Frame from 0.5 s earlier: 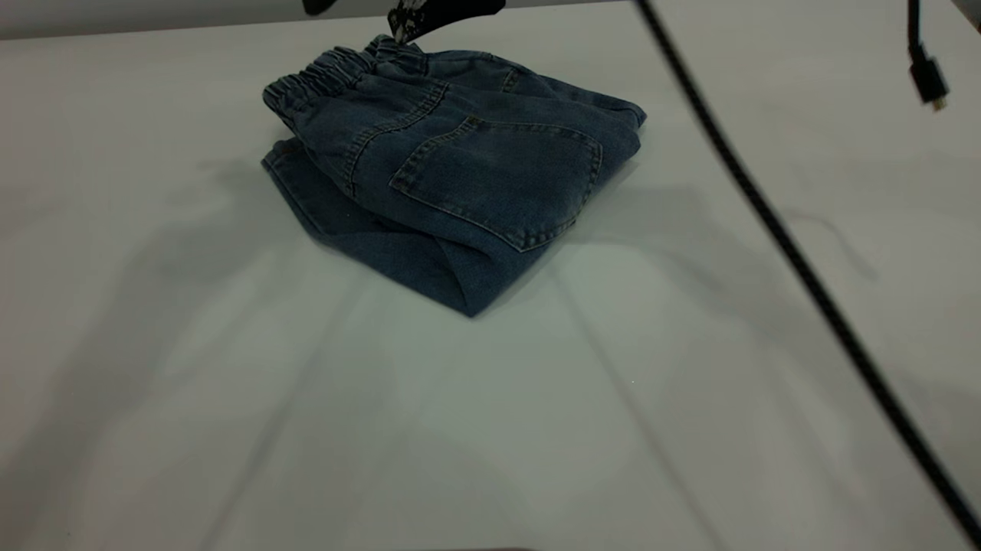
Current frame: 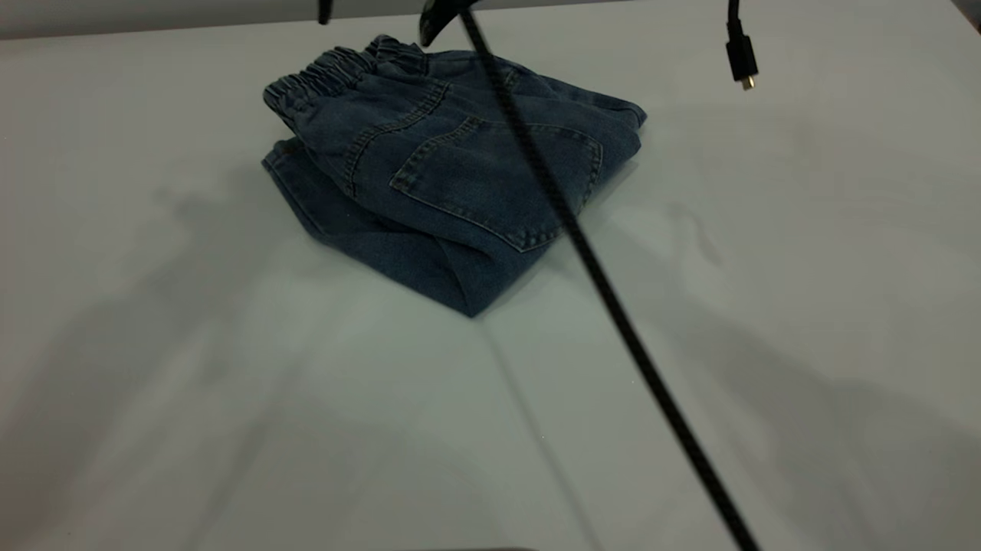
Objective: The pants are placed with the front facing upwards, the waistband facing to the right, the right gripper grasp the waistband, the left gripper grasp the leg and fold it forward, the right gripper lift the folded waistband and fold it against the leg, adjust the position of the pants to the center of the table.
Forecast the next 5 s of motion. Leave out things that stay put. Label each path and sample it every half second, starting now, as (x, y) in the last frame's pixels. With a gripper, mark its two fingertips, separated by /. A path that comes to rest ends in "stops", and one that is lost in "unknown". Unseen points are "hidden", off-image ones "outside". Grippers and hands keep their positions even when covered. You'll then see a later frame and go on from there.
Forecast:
folded blue denim pants: (454, 168) (453, 172) (452, 175) (448, 215) (429, 221) stops
black robot gripper: (323, 23)/(425, 44) (345, 102)/(435, 125) (367, 182)/(446, 206) (388, 262)/(469, 268) (392, 305)/(464, 278) (374, 219)/(440, 173) outside outside outside outside outside

